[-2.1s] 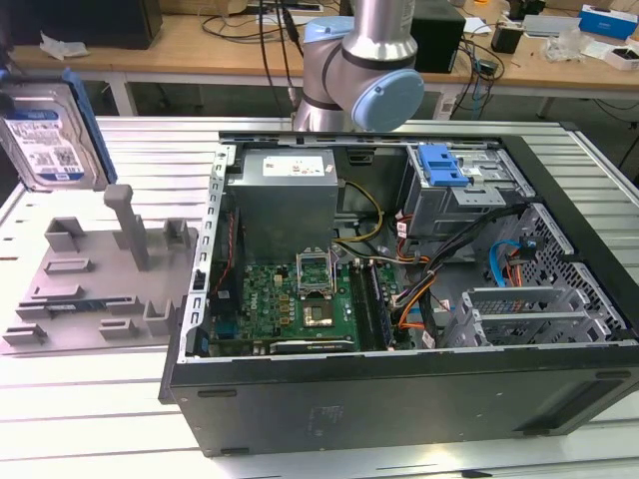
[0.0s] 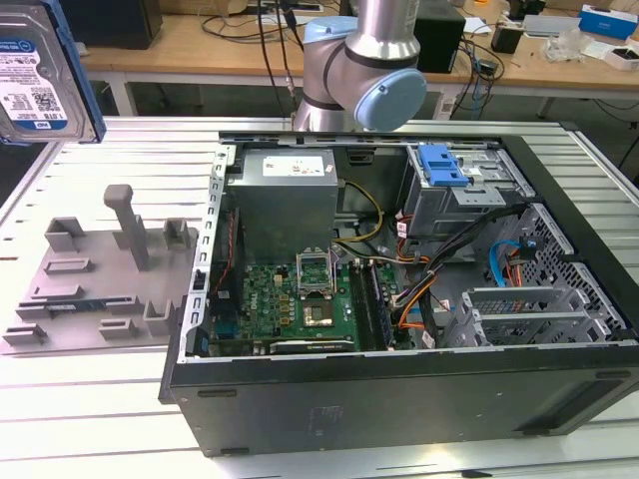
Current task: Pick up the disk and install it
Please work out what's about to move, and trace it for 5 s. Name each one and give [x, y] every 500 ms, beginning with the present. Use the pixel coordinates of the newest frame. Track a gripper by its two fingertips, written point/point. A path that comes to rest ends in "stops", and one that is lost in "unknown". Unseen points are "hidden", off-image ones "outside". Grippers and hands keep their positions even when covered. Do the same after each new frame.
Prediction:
hard disk in blue caddy: [34, 73] [47, 76] [61, 81] [78, 87] [97, 92] [127, 97] [156, 102] [185, 106] [222, 115] [262, 125] [302, 135]
gripper: outside outside [4, 37]/outside [24, 42]/[12, 54] [50, 47]/[39, 60] [76, 51]/[66, 64] [109, 55]/[101, 68] [146, 61]/[139, 75] [192, 71]/[188, 86] [226, 79]/[224, 95] [254, 86]/[254, 102]

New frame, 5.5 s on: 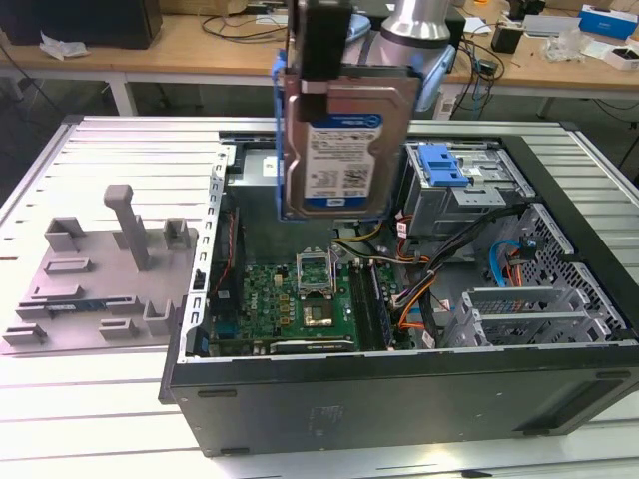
hard disk in blue caddy: [341, 145] [384, 157] [422, 167] [457, 177] [458, 177] stops
gripper: [311, 100]/[314, 117] [348, 108]/[353, 127] [390, 119]/[398, 138] [425, 128]/[436, 148] stops

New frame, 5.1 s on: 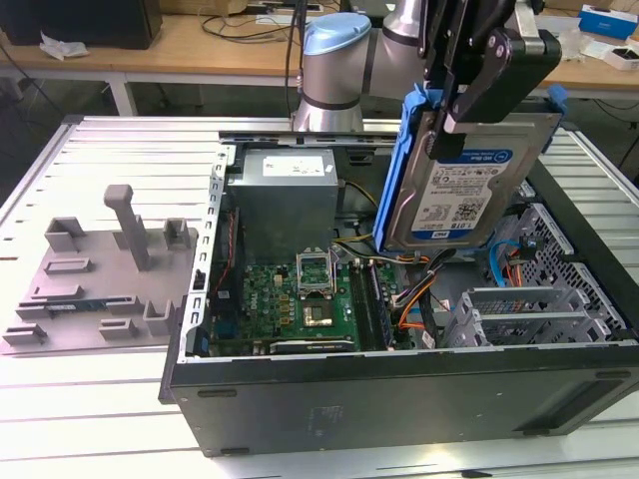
hard disk in blue caddy: [462, 179] [470, 187] [478, 196] [487, 204] [498, 209] [526, 212] [552, 215] [570, 217] [577, 219] stops
gripper: [429, 130]/[439, 152] [434, 142]/[445, 166] [440, 149]/[451, 174] [450, 155]/[462, 180] [461, 160]/[474, 185] [491, 164]/[505, 189] [523, 167]/[539, 192] [547, 169]/[564, 194] [554, 171]/[572, 196] stops

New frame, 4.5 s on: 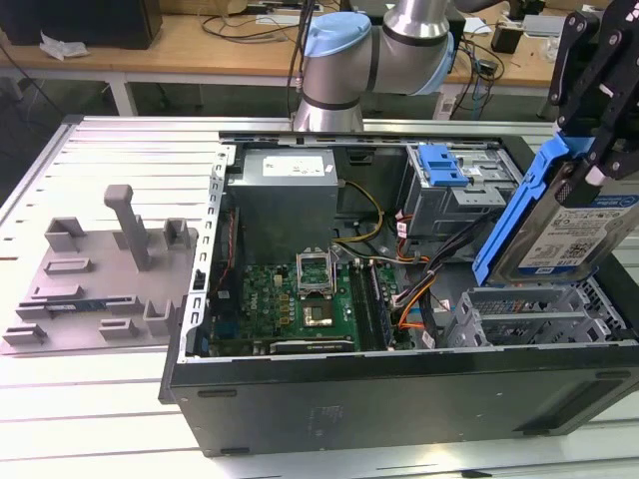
hard disk in blue caddy: [577, 220] [576, 222] [577, 227] [578, 232] [575, 237] [573, 241] [571, 246] [569, 250] [566, 256] [562, 261] [557, 268]
gripper: [554, 171]/[572, 196] [553, 174]/[571, 199] [554, 179]/[572, 204] [555, 184]/[573, 210] [554, 189]/[571, 214] [552, 194]/[569, 219] [551, 198]/[568, 224] [549, 204]/[566, 230] [545, 210]/[562, 236] [540, 219]/[556, 245] [536, 226]/[550, 252]

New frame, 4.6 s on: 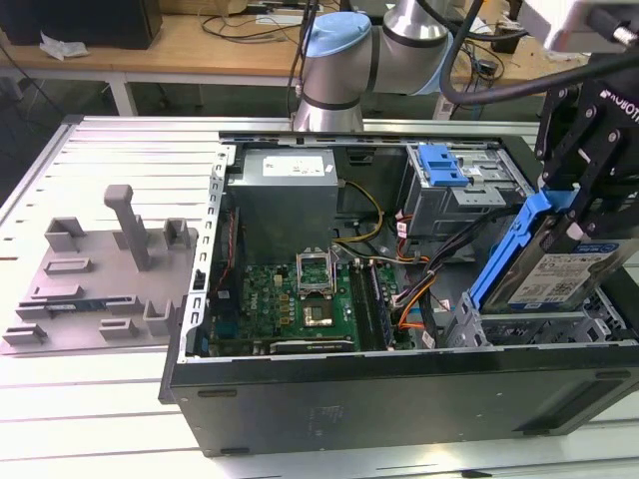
hard disk in blue caddy: [561, 262] [556, 269] [550, 276] [539, 290] [528, 304] [517, 317] [510, 325] stops
gripper: [540, 220]/[555, 246] [534, 229]/[549, 255] [529, 238]/[543, 264] [525, 247]/[538, 272] [520, 240]/[543, 284] [519, 237]/[545, 287] [519, 238]/[546, 287] [520, 238]/[546, 287] [520, 239]/[546, 288] [517, 236]/[545, 282] [517, 237]/[546, 280]

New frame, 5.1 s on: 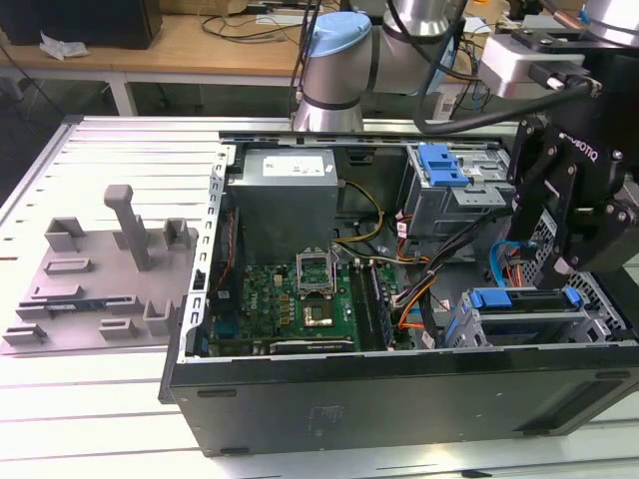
gripper: [518, 239]/[547, 282] [517, 242]/[542, 285] [515, 242]/[541, 280] [508, 232]/[535, 264] [502, 222]/[528, 246] [503, 219]/[516, 229] [522, 218]/[536, 227] [536, 216]/[550, 225] [532, 217]/[545, 226] [531, 220]/[543, 229] [530, 224]/[541, 233]

